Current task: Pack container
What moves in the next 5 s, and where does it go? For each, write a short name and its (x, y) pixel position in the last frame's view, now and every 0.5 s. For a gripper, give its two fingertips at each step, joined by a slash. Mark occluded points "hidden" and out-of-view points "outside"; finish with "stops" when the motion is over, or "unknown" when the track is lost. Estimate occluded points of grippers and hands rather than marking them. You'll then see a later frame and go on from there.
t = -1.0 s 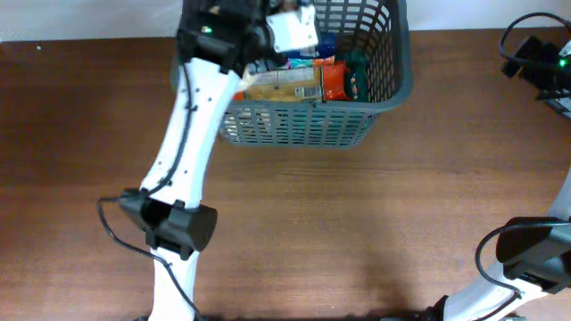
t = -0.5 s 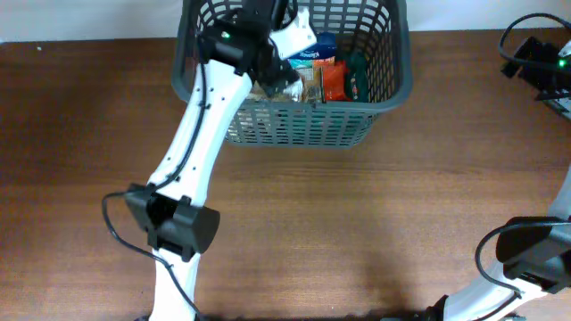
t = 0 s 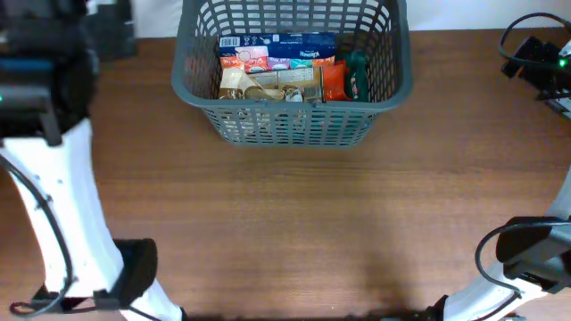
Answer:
robot's left gripper: (30, 18)/(107, 18) (34, 80)/(88, 65) (36, 80)/(89, 66) (36, 81)/(89, 66) (36, 81)/(89, 66) (37, 81)/(91, 66) (38, 80)/(91, 65) (38, 81)/(91, 66) (38, 81)/(91, 66) (38, 80)/(91, 65) (42, 76)/(96, 62)
robot's right gripper: (504, 68)/(545, 97) (504, 68)/(545, 97) (505, 68)/(545, 97) (446, 52)/(498, 70) (467, 54)/(525, 72) (487, 121)/(547, 134) (431, 195)/(471, 207) (425, 201)/(463, 215) stops

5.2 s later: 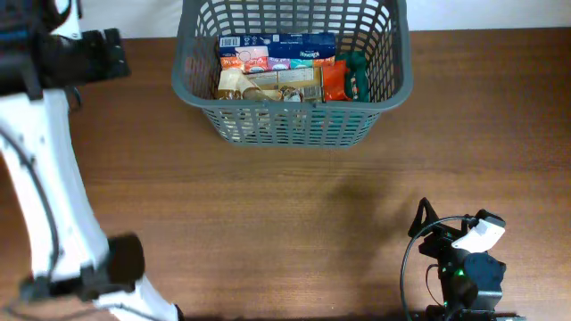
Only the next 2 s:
robot's left gripper: (60, 64)/(121, 54) (119, 135)/(179, 134) (138, 205)/(188, 201) (142, 211)/(190, 206) (142, 211)/(190, 206)

